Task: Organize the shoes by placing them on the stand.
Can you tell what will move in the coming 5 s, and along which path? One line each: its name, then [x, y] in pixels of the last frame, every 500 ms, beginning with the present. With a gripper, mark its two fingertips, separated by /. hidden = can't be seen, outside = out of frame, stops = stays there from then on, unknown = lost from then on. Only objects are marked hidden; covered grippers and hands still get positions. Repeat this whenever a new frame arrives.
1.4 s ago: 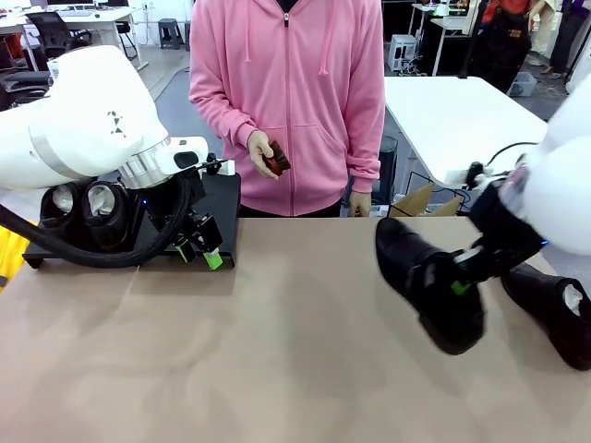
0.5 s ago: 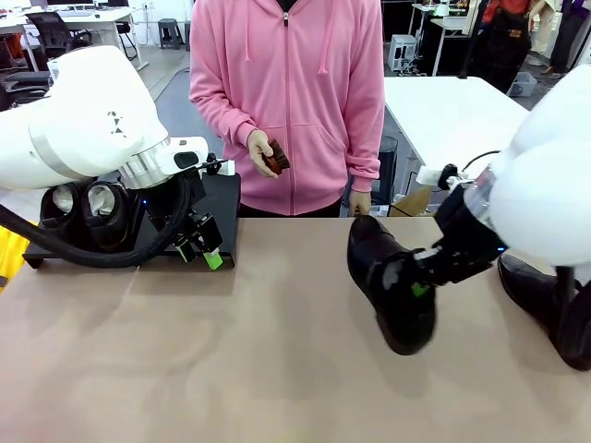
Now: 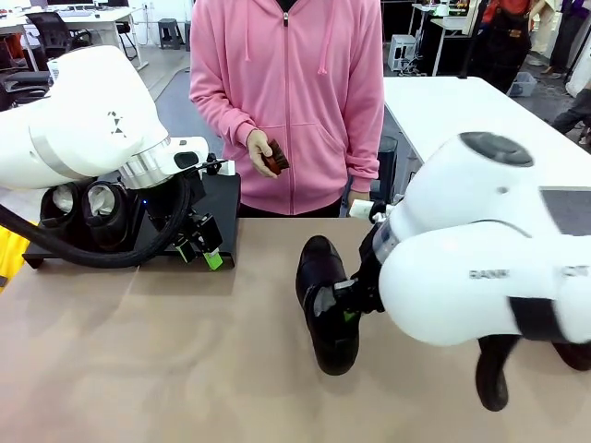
black leather shoe: [328, 304] [327, 313] [326, 323] stops
robot's left gripper: [216, 266]/[193, 258] [216, 266]/[193, 258] [216, 266]/[193, 258] [216, 265]/[193, 258] [216, 265]/[193, 258] [248, 272]/[224, 262] [320, 274]/[290, 263] [359, 284]/[324, 274] [382, 298]/[343, 299] [380, 311]/[343, 313] [375, 322]/[339, 325]
robot's right gripper: [352, 318]/[349, 318] [345, 331]/[341, 330] [357, 325]/[332, 322] [393, 319]/[346, 309] [381, 321]/[333, 312] [425, 289]/[377, 270] [487, 260]/[439, 230] [521, 253]/[474, 219] [530, 253]/[484, 218] stops

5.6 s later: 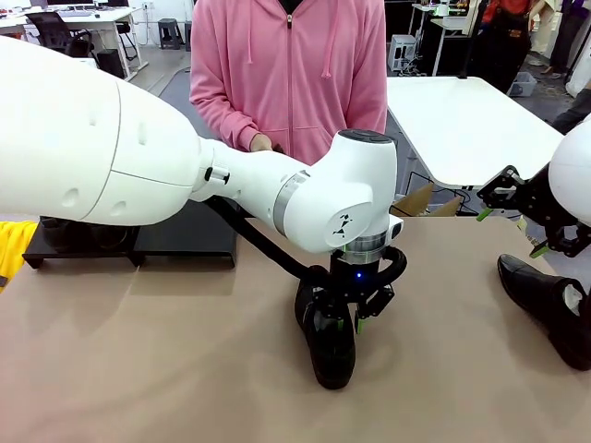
black leather shoe: [326, 327] [328, 326] [331, 322] [264, 256] [173, 189] [152, 192] [150, 194] [149, 196] [150, 199] [152, 202] [156, 205]
robot's left gripper: [360, 329]/[343, 330] [352, 328]/[350, 328] [355, 324]/[352, 324] [295, 258]/[292, 258] [185, 182]/[183, 182] [166, 192]/[164, 191] [165, 191]/[163, 191] [166, 196]/[164, 195] [168, 198]/[166, 197] [167, 205]/[165, 205] [175, 205]/[157, 201]

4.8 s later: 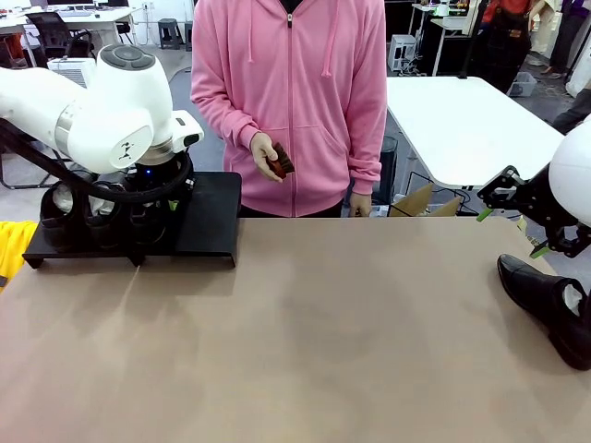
robot's left gripper: [172, 206]/[162, 204] [179, 201]/[157, 196] [185, 194]/[163, 190] [186, 196]/[164, 193] [224, 169]/[200, 159] [312, 246]/[287, 237] [322, 266]/[297, 259] [330, 274]/[305, 267] stops
robot's right gripper: [530, 253]/[483, 218] [530, 253]/[483, 218] [529, 253]/[483, 219] [529, 254]/[483, 219] [529, 254]/[483, 219] [529, 253]/[483, 219] [530, 255]/[483, 220] [552, 268]/[495, 249] [576, 262]/[515, 251] [562, 285]/[505, 281] outside/[551, 309]

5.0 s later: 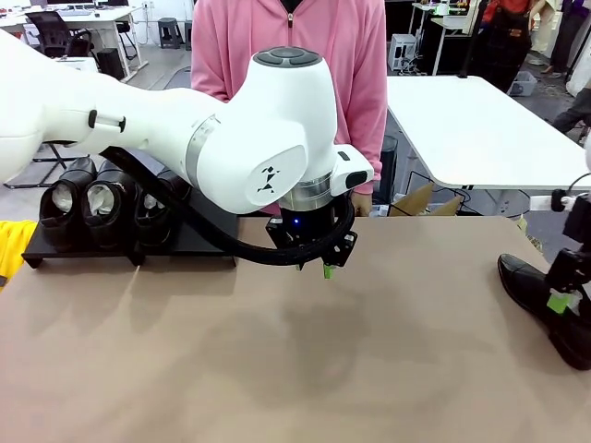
black leather shoe: [554, 310] [554, 310] [554, 310] [554, 310] [554, 310] [554, 310] [555, 310] [547, 305] [528, 291] [447, 322] [432, 317]
robot's left gripper: [331, 273]/[305, 265] [331, 273]/[305, 266] [331, 273]/[305, 266] [331, 273]/[305, 266] [331, 273]/[305, 266] [331, 273]/[305, 266] [331, 273]/[305, 266] [331, 273]/[305, 266] [331, 273]/[305, 266] [331, 273]/[305, 266] [311, 275]/[285, 268]
robot's right gripper: outside/[551, 309] [584, 305]/[540, 309] [576, 301]/[527, 303] [579, 310]/[530, 312] [574, 313]/[530, 316] [563, 316]/[540, 319] [555, 320]/[552, 321] [553, 307]/[550, 308] [510, 303]/[507, 303] [433, 332]/[430, 332] [419, 329]/[416, 329]

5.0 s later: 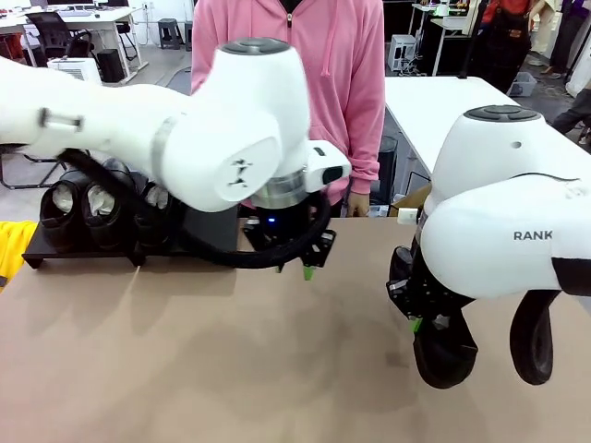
black leather shoe: [432, 317] [395, 322] [374, 325] [364, 327] stops
robot's left gripper: [311, 275]/[285, 268] [259, 281]/[230, 276] [222, 287]/[191, 287] [223, 289]/[192, 288] [224, 288]/[193, 288] [224, 288]/[193, 288] [224, 288]/[193, 288] [224, 288]/[193, 288] [226, 290]/[195, 290] [318, 329]/[287, 332] [353, 323]/[325, 328]
robot's right gripper: [419, 329]/[416, 329] [386, 332]/[383, 332] [354, 339]/[352, 339] [360, 334]/[343, 333] [376, 332]/[332, 327] [382, 334]/[329, 328] [381, 333]/[328, 328] [392, 317]/[337, 314] [513, 265]/[450, 257] [572, 263]/[507, 244] [562, 261]/[498, 245]

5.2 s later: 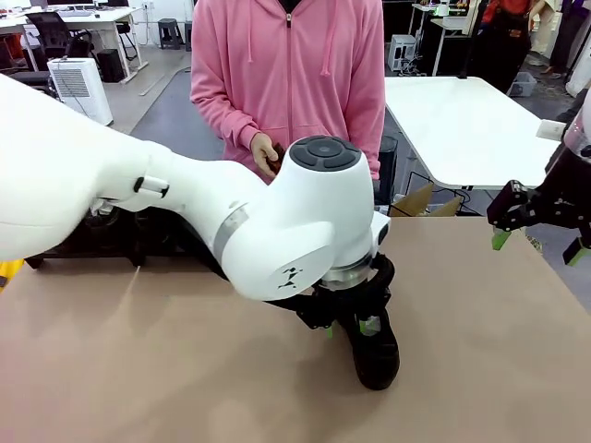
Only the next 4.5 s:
black leather shoe: [365, 327] [365, 327] [365, 327] [357, 319] [313, 281] [270, 242] [231, 209] [214, 199] [200, 192] [203, 184]
robot's left gripper: [364, 326]/[335, 331] [370, 329]/[342, 333] [369, 337]/[343, 340] [357, 339]/[354, 339] [357, 337]/[355, 337] [294, 286]/[292, 286] [201, 216]/[199, 216] [173, 201]/[171, 201] [170, 205]/[169, 205] [180, 200]/[178, 200]

